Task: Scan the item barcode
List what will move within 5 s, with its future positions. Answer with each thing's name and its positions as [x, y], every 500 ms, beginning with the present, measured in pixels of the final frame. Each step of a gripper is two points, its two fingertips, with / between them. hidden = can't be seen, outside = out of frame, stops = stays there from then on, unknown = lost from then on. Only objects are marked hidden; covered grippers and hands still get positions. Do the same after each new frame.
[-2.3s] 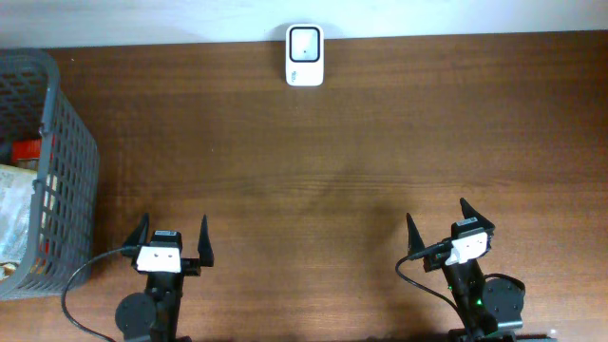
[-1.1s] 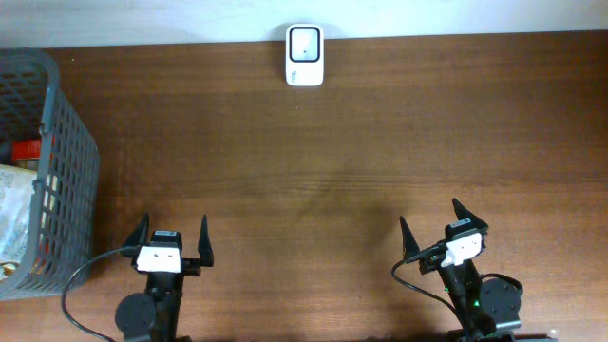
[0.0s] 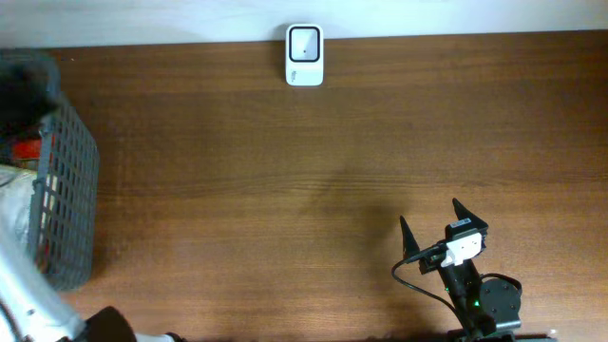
pale yellow snack bag: [13, 219] [13, 219] [13, 219] hidden [228, 145] [336, 185] stops
robot's left gripper: outside/[43, 85] outside outside/[9, 215] outside [207, 138]/[207, 138] [325, 178]/[325, 178] [301, 182]/[338, 165] outside outside/[38, 184] [5, 217]/[52, 197] [24, 213]/[28, 212]

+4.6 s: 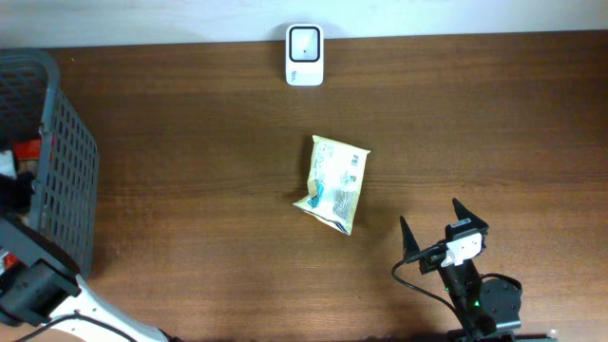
orange spaghetti packet: [24, 206] [16, 200] [2, 123] [201, 169] [273, 186] [283, 188] stops
small teal tissue pack: hidden hidden [54, 179] [54, 179] hidden [54, 179] hidden hidden [106, 110] [190, 169] [245, 208]
robot's left gripper: [4, 218]/[51, 199] [23, 212]/[28, 210] outside [239, 180]/[244, 179] [228, 140]/[269, 130] outside/[17, 147] [20, 185]/[58, 171] [55, 195]/[66, 191] [6, 123]/[19, 117] [219, 193]/[243, 192] outside/[39, 72]

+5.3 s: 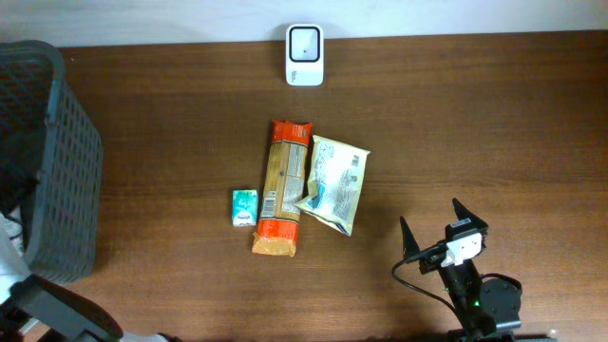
white tube with gold cap: [7, 223] [7, 215] [9, 193] [144, 131] [238, 187] stops
robot's left gripper: outside/[15, 179] outside/[27, 221] [10, 192]/[12, 190] [146, 142]/[148, 141] [230, 194]/[262, 191] [86, 104]/[145, 87] [4, 141]/[64, 109] stops
robot's right gripper: [402, 217]/[450, 200] [402, 217]/[450, 200] [402, 217]/[450, 200] [402, 217]/[450, 200] [402, 217]/[450, 200] [402, 217]/[450, 200] [402, 217]/[450, 200] [406, 215]/[456, 200] [386, 226]/[427, 205] [320, 191]/[352, 173] [308, 213]/[333, 210]

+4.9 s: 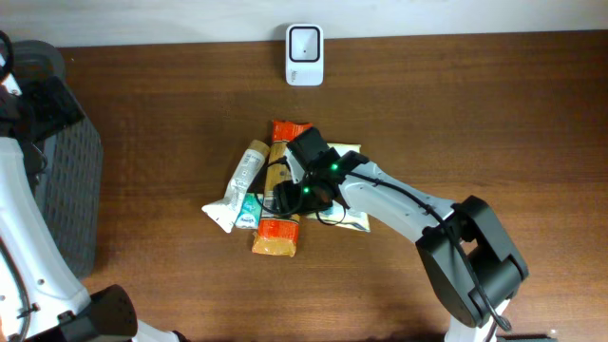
pale yellow snack bag: [337, 187] [349, 176] [356, 161] [355, 141] [352, 75] [314, 38] [313, 24] [319, 17] [369, 62] [434, 124] [477, 165]
robot's right gripper: [273, 210]/[295, 206] [384, 150]/[423, 156] [349, 161]/[371, 162] [373, 136]/[373, 136] [363, 89]/[364, 89] [308, 34]/[308, 34] [304, 7]/[304, 7] [316, 10]/[316, 10] outside [480, 144]/[480, 144] [335, 122]/[364, 122]

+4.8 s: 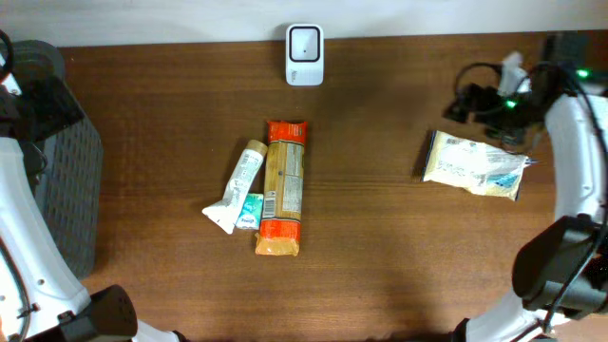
orange spaghetti packet: [282, 188] [284, 193] [320, 195] [313, 206] [312, 205] [321, 200] [299, 224] [298, 215] [303, 210] [317, 208] [326, 209]
small teal tissue pack: [249, 211] [251, 211] [252, 212] [252, 212] [252, 212] [251, 213] [246, 220] [244, 225] stops
white tube with gold cap: [237, 187] [233, 188] [229, 189] stops
robot's right gripper: [441, 110]/[479, 125] [275, 184]/[295, 186] [319, 183]/[319, 183] [300, 209]/[325, 189] [283, 212]/[300, 194] [309, 189]/[309, 189] [262, 232]/[282, 207] [292, 206]/[293, 205] [288, 210]/[305, 200] [291, 216]/[293, 215] [312, 194]/[336, 181]

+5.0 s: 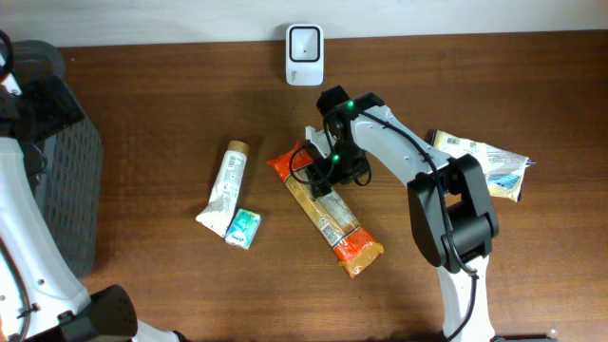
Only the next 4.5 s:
pale yellow snack bag: [477, 165] [477, 165] [477, 165] [477, 165] [477, 165] [477, 165] [477, 165] [477, 165] [489, 163] [501, 161]
orange spaghetti packet: [326, 209] [315, 216] [311, 189] [303, 131] [308, 48] [283, 31] [306, 42] [415, 190] [421, 191] [427, 192]
robot's right gripper: [312, 194]/[336, 181] [301, 204]/[304, 203] [308, 195]/[309, 194] [309, 130]/[310, 129] [302, 36]/[303, 36] [275, 29]/[275, 28] [298, 40]/[298, 40] [405, 168]/[430, 166] [249, 215]/[274, 209] [247, 231]/[259, 228]

